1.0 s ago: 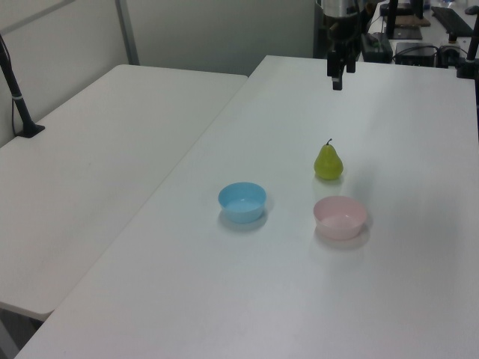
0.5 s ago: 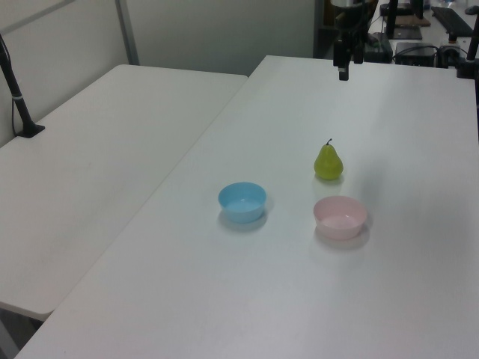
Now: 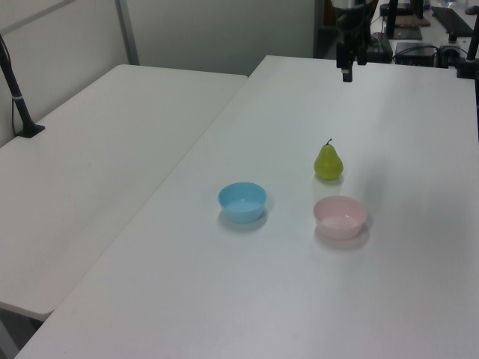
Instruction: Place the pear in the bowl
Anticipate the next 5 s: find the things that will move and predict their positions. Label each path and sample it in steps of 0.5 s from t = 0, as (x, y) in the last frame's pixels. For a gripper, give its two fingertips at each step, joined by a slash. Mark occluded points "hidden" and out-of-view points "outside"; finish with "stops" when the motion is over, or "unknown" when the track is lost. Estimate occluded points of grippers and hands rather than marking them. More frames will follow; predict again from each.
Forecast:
green pear: (329, 163) (329, 163) (327, 164) (326, 166) (325, 167) (325, 167) (325, 163) (327, 151) (330, 155) (336, 186) (338, 204)
gripper: (361, 66)/(348, 82) (359, 80)/(350, 97) (346, 115)/(338, 132) (336, 137)/(331, 155) (336, 141)/(331, 160) (334, 158)/(330, 177) (324, 164)/(320, 179) (327, 139)/(323, 153) (327, 154)/(325, 169) (334, 186)/(334, 204) (337, 197)/(337, 218)

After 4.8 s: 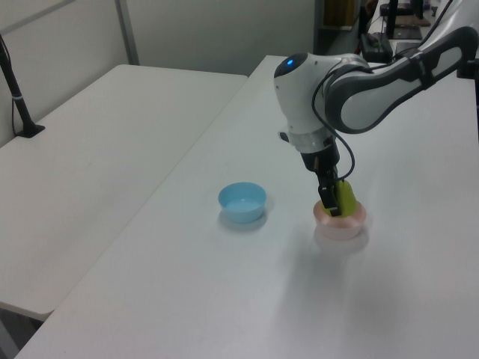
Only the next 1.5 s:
green pear: (339, 200) (338, 211) stops
gripper: (337, 197)/(337, 215) (334, 190)/(333, 215) (334, 142)/(329, 163) (351, 87)/(341, 104)

